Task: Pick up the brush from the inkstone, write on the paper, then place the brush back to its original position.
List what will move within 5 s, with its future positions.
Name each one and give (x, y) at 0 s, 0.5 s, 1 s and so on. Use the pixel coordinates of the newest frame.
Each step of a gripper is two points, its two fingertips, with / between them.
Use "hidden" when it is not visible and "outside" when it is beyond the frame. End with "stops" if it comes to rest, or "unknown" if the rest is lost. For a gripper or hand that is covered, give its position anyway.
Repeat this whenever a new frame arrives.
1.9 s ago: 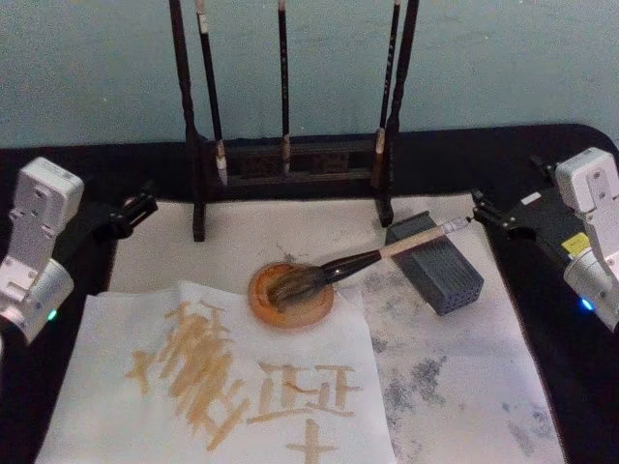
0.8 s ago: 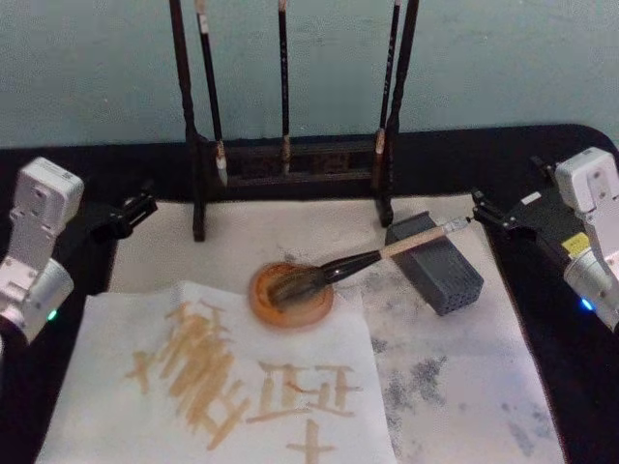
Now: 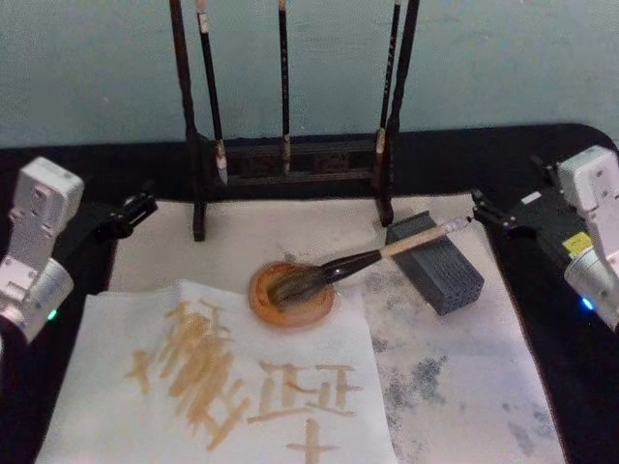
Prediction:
robot's right gripper: (476, 196)/(532, 165) (483, 188)/(538, 171) (479, 205)/(523, 212) (484, 206)/(515, 230) (476, 212)/(499, 243) (466, 214)/(487, 247) (462, 210)/(482, 242) (458, 206)/(478, 237) (451, 202)/(472, 232) (451, 197)/(472, 226) (449, 197)/(470, 227)

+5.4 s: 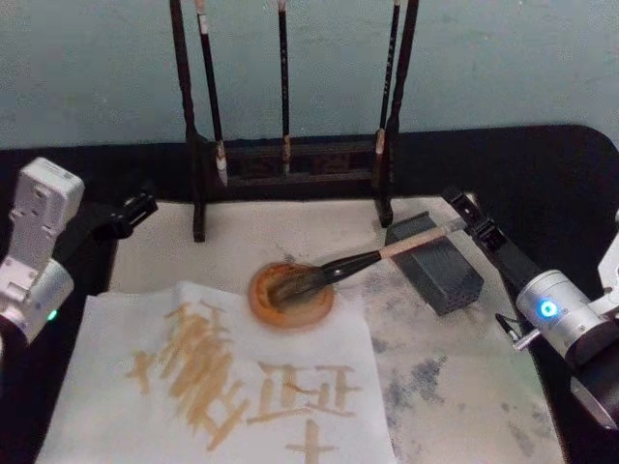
large calligraphy brush with wooden handle: (360, 262) (360, 262) (360, 262) (360, 262) (359, 262) (358, 261) (361, 255) (366, 244) (367, 236) (367, 228) (360, 234)
robot's right gripper: (450, 196)/(470, 227) (450, 200)/(469, 231) (448, 201)/(467, 232) (449, 203)/(465, 230) (454, 212)/(461, 223) (456, 215)/(460, 221) (461, 205)/(464, 211) (463, 185)/(466, 191) (467, 135)/(471, 139) (445, 126)/(451, 126) (413, 137)/(418, 131)

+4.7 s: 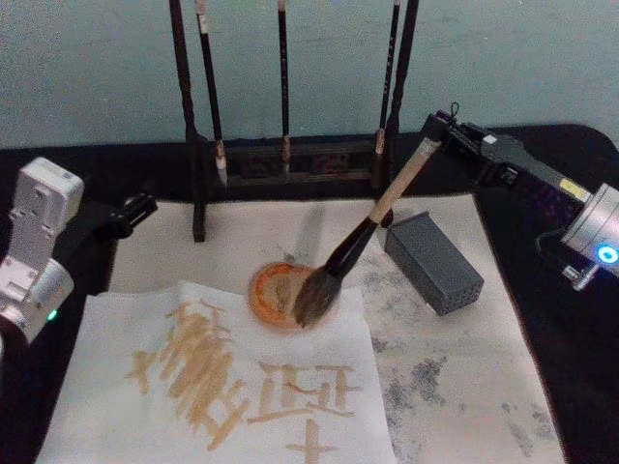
large calligraphy brush with wooden handle: (368, 225) (355, 240) (335, 273) (311, 294) (325, 289) (335, 273) (310, 279) (299, 292) (306, 301) (325, 285) (322, 267)
robot's right gripper: (432, 126)/(438, 124) (403, 144)/(409, 137) (370, 184)/(376, 174) (342, 210)/(348, 198) (353, 210)/(359, 198) (371, 195)/(378, 185) (345, 183)/(352, 171) (322, 211)/(328, 200) (336, 216)/(341, 205) (354, 204)/(360, 194) (369, 174)/(375, 164)

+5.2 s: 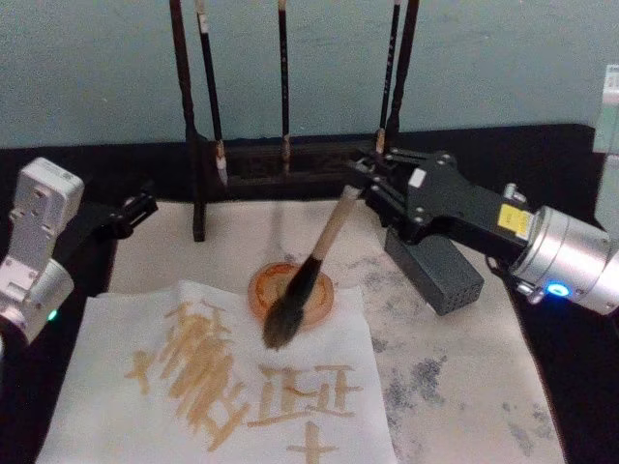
large calligraphy brush with wooden handle: (314, 259) (302, 287) (318, 284) (336, 272) (347, 231) (362, 191) (380, 196) (390, 217) (394, 234) stops
robot's right gripper: (351, 171)/(358, 160) (328, 199)/(334, 188) (351, 206)/(357, 196) (373, 192)/(379, 183) (399, 132)/(406, 127) (450, 90)/(456, 92) (477, 122)/(481, 128) (486, 158)/(488, 166) (486, 183)/(489, 190) stops

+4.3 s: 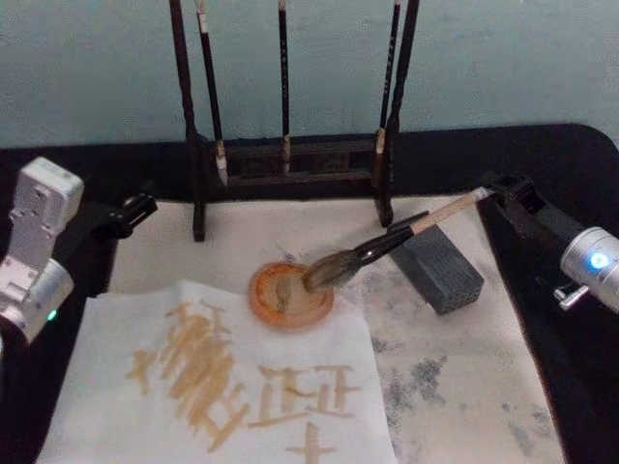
robot's right gripper: (488, 184)/(491, 192) (486, 183)/(489, 190) (485, 184)/(489, 192) (486, 186)/(489, 194) (485, 186)/(489, 194) (480, 175)/(491, 203) (482, 172)/(498, 212) (498, 170)/(524, 205) (467, 167)/(522, 163) (426, 195)/(483, 167) (428, 192)/(485, 163)

